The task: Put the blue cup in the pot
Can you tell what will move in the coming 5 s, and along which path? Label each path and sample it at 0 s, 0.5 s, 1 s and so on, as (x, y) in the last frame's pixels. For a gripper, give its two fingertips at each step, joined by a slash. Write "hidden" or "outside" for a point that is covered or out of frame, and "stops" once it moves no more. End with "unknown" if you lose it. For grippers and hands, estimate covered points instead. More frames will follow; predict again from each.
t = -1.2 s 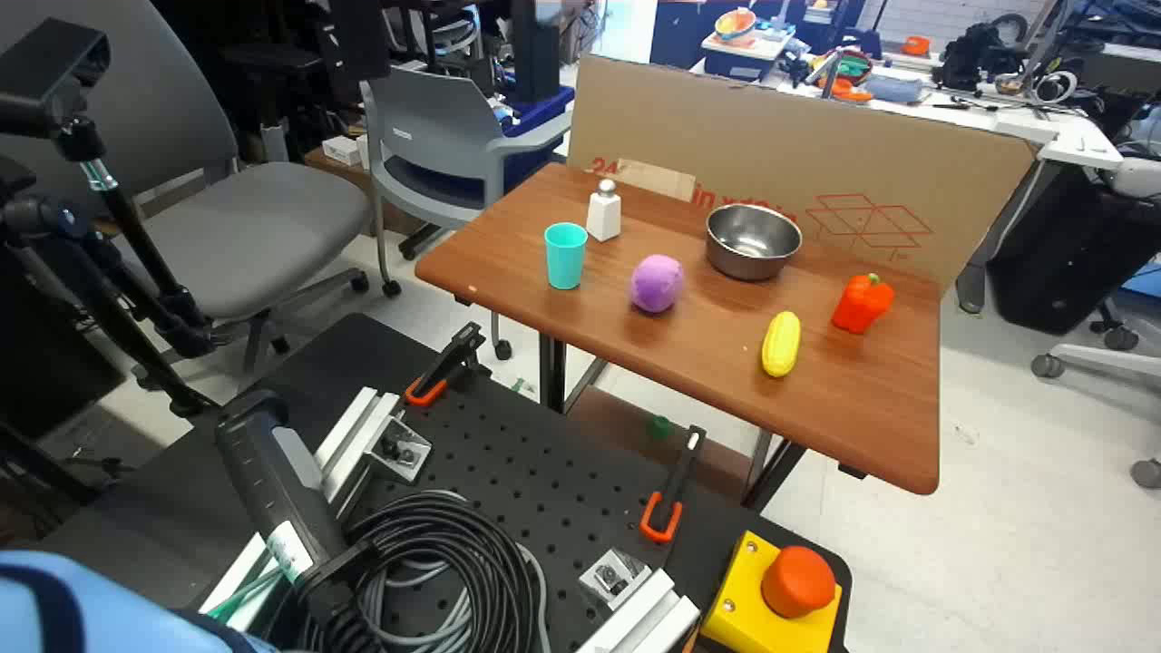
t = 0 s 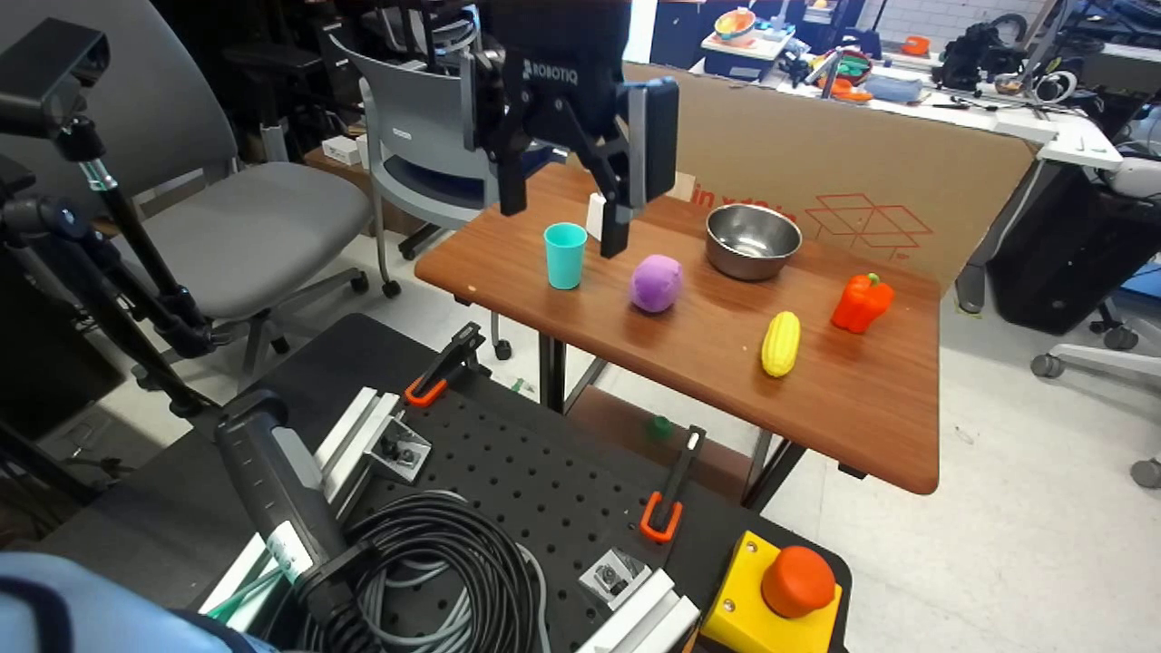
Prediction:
blue plastic cup: (564, 256) (564, 256) (564, 256) (561, 258) (567, 262) (603, 241) (664, 190) (725, 139) (761, 161) (771, 210) (762, 231)
gripper: (612, 251)/(520, 215) (636, 287)/(564, 258) (632, 269)/(570, 244) (611, 273)/(559, 252) (588, 269)/(568, 262) (605, 263)/(603, 263) (655, 199)/(652, 198) (751, 110)/(749, 109) (787, 170)/(785, 169) (789, 214)/(787, 213) (773, 231)/(771, 230)

